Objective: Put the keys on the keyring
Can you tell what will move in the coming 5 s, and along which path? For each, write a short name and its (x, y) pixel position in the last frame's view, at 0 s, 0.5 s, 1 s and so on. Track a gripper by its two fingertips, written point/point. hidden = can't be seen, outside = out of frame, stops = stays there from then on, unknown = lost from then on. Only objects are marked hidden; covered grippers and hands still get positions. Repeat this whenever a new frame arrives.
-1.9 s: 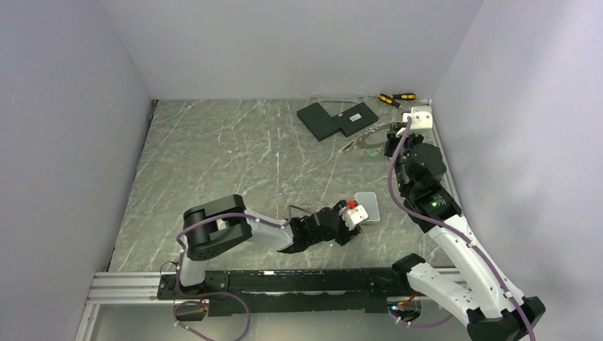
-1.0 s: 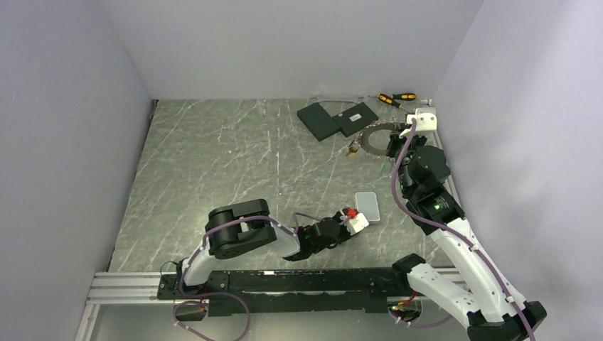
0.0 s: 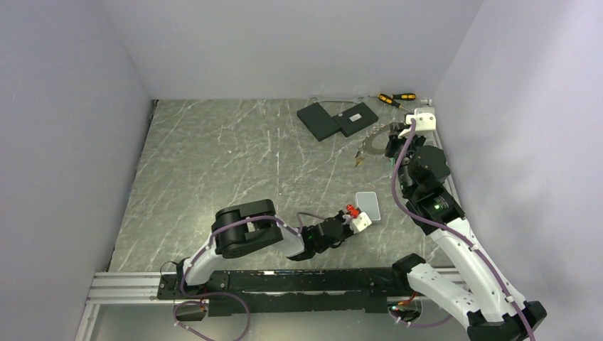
large metal keyring with keys: (380, 139) (378, 142) (377, 141) (372, 141) (368, 143) (365, 146) (364, 147) (364, 149) stops
key with red tag: hidden hidden hidden (313, 182) (315, 215) (317, 243) hidden hidden hidden hidden hidden
robot's left gripper: (356, 216)/(356, 216) (352, 216)/(352, 216) (347, 212)/(347, 212) (318, 191)/(318, 191) (303, 205)/(309, 207) (299, 219)/(305, 228) (314, 225)/(320, 235) (314, 233)/(324, 239) (317, 239)/(325, 243) (316, 246)/(321, 248) (318, 248)/(322, 249)
robot's right gripper: (394, 122)/(394, 122) (393, 124)/(393, 124) (391, 124)/(391, 124) (384, 126)/(384, 126) (378, 127)/(378, 127) (376, 130)/(376, 130) (376, 132)/(376, 132) (377, 132)/(377, 132) (381, 134)/(381, 134) stops

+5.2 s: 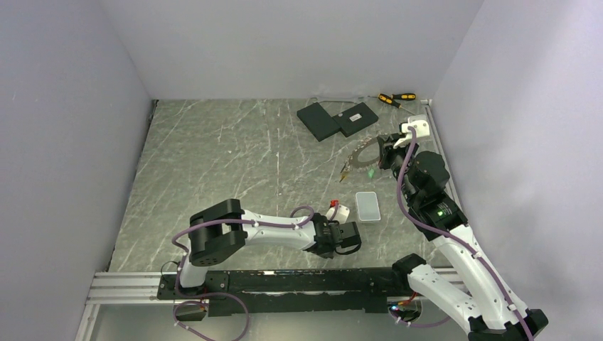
large metal keyring with keys: (367, 153) (367, 152) (365, 152) (365, 150) (365, 151) (363, 154) (340, 175) (312, 204) (305, 220) (292, 233) (291, 232)
key with red tag: hidden hidden hidden hidden hidden hidden hidden hidden (287, 203) (290, 212) (292, 216)
robot's left gripper: (319, 248)/(321, 249) (319, 248)/(322, 249) (322, 248)/(322, 248) (319, 244)/(319, 244) (312, 237)/(312, 237) (299, 224)/(299, 224) (284, 191)/(284, 191) (279, 184)/(279, 184) (284, 200)/(284, 200) (289, 209)/(289, 209) (290, 215)/(290, 215)
robot's right gripper: (381, 135)/(381, 135) (380, 136)/(380, 135) (379, 136)/(379, 136) (379, 136)/(379, 136) (379, 134)/(379, 134) (376, 138)/(376, 138) (350, 157)/(350, 157) (317, 190)/(317, 190) (305, 209)/(305, 209) (299, 217)/(299, 217) (297, 218)/(297, 218)

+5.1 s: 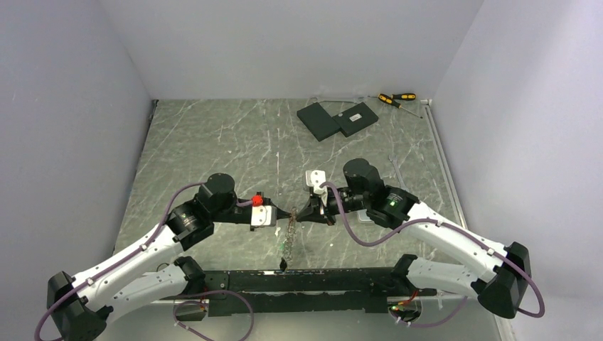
large metal keyring with keys: (291, 232) (293, 229) (296, 233) (294, 232) (294, 227) (296, 226) (298, 227) (294, 220) stops
robot's right gripper: (296, 218)/(296, 218) (296, 219)/(296, 219) (296, 218)/(296, 218) (296, 218)/(296, 218) (297, 217)/(297, 217) (298, 213)/(298, 213) (298, 212)/(298, 211) (297, 206)/(297, 206) stops

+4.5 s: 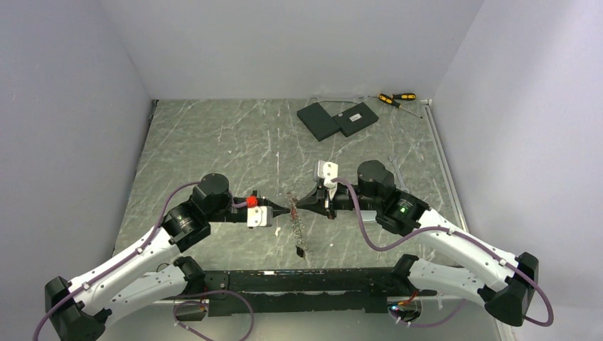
robot's left gripper: (290, 211)/(290, 211) (290, 210)/(290, 213) (288, 205)/(288, 213) (286, 196)/(287, 206) (287, 198)/(288, 207) (289, 199)/(290, 206) (289, 201)/(290, 204) (290, 204)/(290, 204) (288, 209)/(288, 209) stops

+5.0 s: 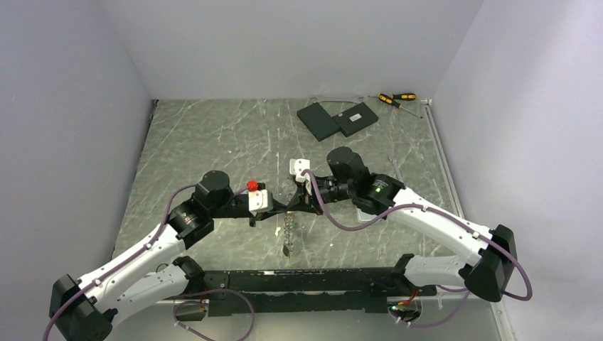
key with red tag: (287, 214) (287, 211) (286, 208) (285, 208) (284, 209) (280, 205) (278, 206) (278, 207) (279, 206) (283, 203) (285, 200)
robot's left gripper: (288, 209)/(288, 210) (286, 201)/(287, 207) (287, 200)/(287, 204) (288, 202)/(288, 203) (288, 203)/(288, 203) (284, 200)/(284, 200) stops
robot's right gripper: (287, 208)/(287, 208) (288, 206)/(288, 206) (288, 202)/(288, 201) (288, 200)/(288, 200) (287, 201)/(287, 201) (286, 199)/(287, 188) (284, 204)/(285, 194) (283, 203)/(283, 199) (283, 199)/(283, 199) (286, 197)/(286, 197) (287, 196)/(287, 195)

